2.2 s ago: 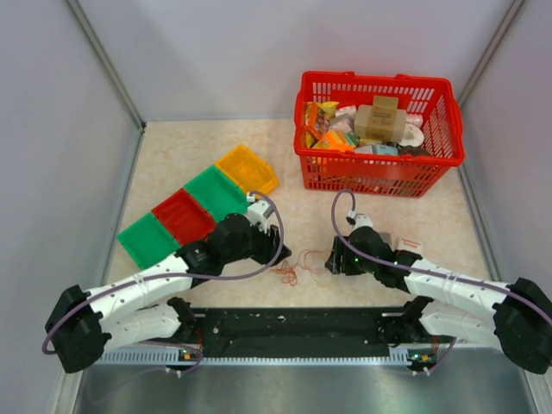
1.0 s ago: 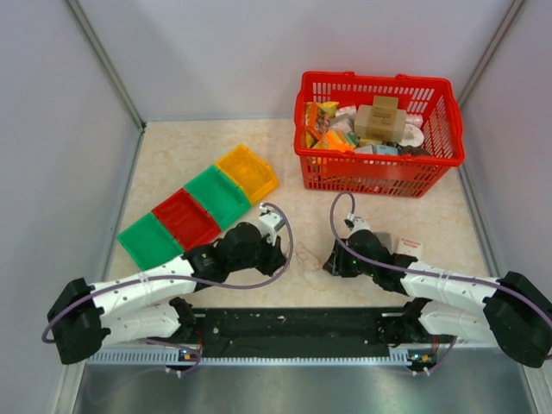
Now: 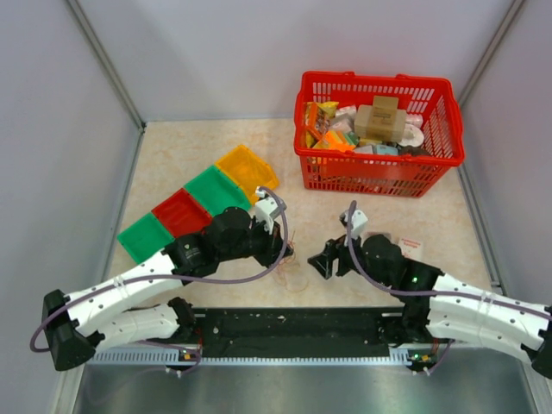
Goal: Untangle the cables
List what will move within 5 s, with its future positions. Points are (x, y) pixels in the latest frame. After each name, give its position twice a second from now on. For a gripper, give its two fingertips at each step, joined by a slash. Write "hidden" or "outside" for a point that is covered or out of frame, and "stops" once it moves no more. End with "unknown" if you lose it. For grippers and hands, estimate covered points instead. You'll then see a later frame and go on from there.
orange cable: (286, 257) (285, 260) (288, 262) (275, 258) (248, 222) (223, 189) (215, 194) hidden hidden hidden (215, 194)
thin pink cable: (288, 266) (290, 267) (305, 255) (333, 252) (334, 255) (331, 258) (330, 260) (328, 262) (320, 249) (312, 236) (307, 227)
thin yellow cable: (294, 277) (297, 278) (306, 269) (326, 259) (326, 258) (323, 259) (322, 258) (322, 261) (315, 265) (307, 268) (302, 270)
robot's left gripper: (291, 251)/(291, 251) (292, 254)/(292, 254) (293, 259)/(293, 259) (282, 257)/(282, 257) (256, 222)/(256, 222) (229, 172)/(229, 172) (209, 181)/(231, 167) (248, 223)/(264, 223) (280, 239)/(288, 253) (294, 240)/(301, 255) (303, 253)/(310, 260)
robot's right gripper: (308, 259)/(323, 250) (283, 260)/(290, 250) (309, 236)/(309, 236) (344, 232)/(344, 232) (336, 247)/(336, 247) (332, 252)/(332, 252) (332, 253)/(332, 253) (321, 257)/(321, 257) (309, 221)/(309, 221) (298, 212)/(298, 212) (293, 209)/(293, 209)

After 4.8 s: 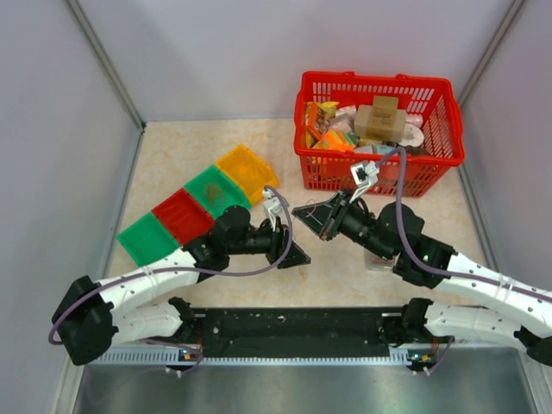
thin pink cable: (306, 228) (308, 226) (310, 225) (307, 233) (298, 253) (295, 262) (296, 265) (295, 262) (287, 240) (229, 216) (184, 196)
thin yellow cable: (302, 270) (303, 270) (304, 271) (301, 270) (294, 269) (293, 267) (296, 265) (303, 260) (327, 247) (334, 251) (340, 260)
robot's left gripper: (304, 253)/(310, 259) (292, 245)/(302, 256) (301, 258)/(308, 262) (307, 258)/(307, 258) (304, 255)/(304, 255) (305, 252)/(305, 252) (306, 255)/(306, 255) (306, 255)/(306, 255) (290, 241)/(290, 241) (208, 208)/(208, 208) (156, 188)/(156, 188)
robot's right gripper: (293, 209)/(293, 209) (297, 206)/(297, 206) (299, 205)/(299, 205) (293, 214)/(303, 209) (315, 254)/(332, 247) (311, 267)/(317, 262) (299, 268)/(305, 259) (300, 261)/(303, 256) (327, 245)/(327, 245) (352, 249)/(352, 249) (351, 250)/(351, 250)

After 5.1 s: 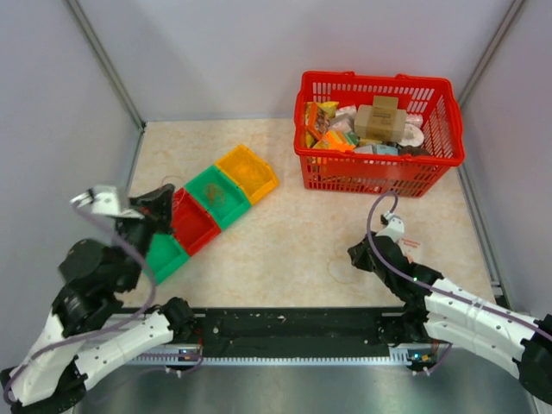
thin pink cable: (175, 191) hidden hidden (153, 176) hidden hidden hidden hidden hidden (189, 221) (189, 221)
thin yellow cable: (342, 262) (341, 264) (340, 261) (340, 261) (340, 261) (340, 260) (339, 260) (338, 262) (323, 272) (292, 266) (291, 268)
robot's left gripper: (173, 184)/(173, 184) (196, 178)/(196, 178) (170, 175)/(170, 175) (148, 175)/(148, 175) (160, 176)/(160, 176) (165, 194)/(165, 194) (170, 202)/(170, 202) (173, 223)/(185, 206) (226, 216)/(240, 210) (265, 257)/(279, 261) (283, 253)/(303, 267)
robot's right gripper: (350, 249)/(350, 249) (346, 248)/(346, 248) (346, 248)/(346, 248) (345, 249)/(345, 249) (345, 247)/(345, 247) (345, 247)/(345, 247) (345, 247)/(345, 247) (343, 250)/(343, 250) (319, 258)/(319, 258) (303, 263)/(318, 260) (322, 272)/(334, 270)

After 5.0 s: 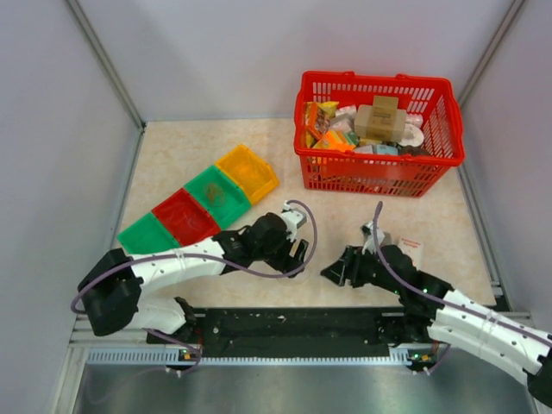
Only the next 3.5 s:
thin yellow cable: (292, 267) (291, 270) (291, 270) (291, 265) (288, 241) hidden (242, 164) (248, 175)
robot's left gripper: (283, 255)/(302, 268) (288, 256)/(306, 275) (287, 259)/(304, 275) (296, 259)/(304, 266) (298, 252)/(298, 252) (257, 175)/(257, 175) (242, 145)/(242, 145) (238, 159)/(250, 153)
robot's right gripper: (321, 272)/(333, 271) (329, 267)/(341, 266) (331, 266)/(343, 265) stops

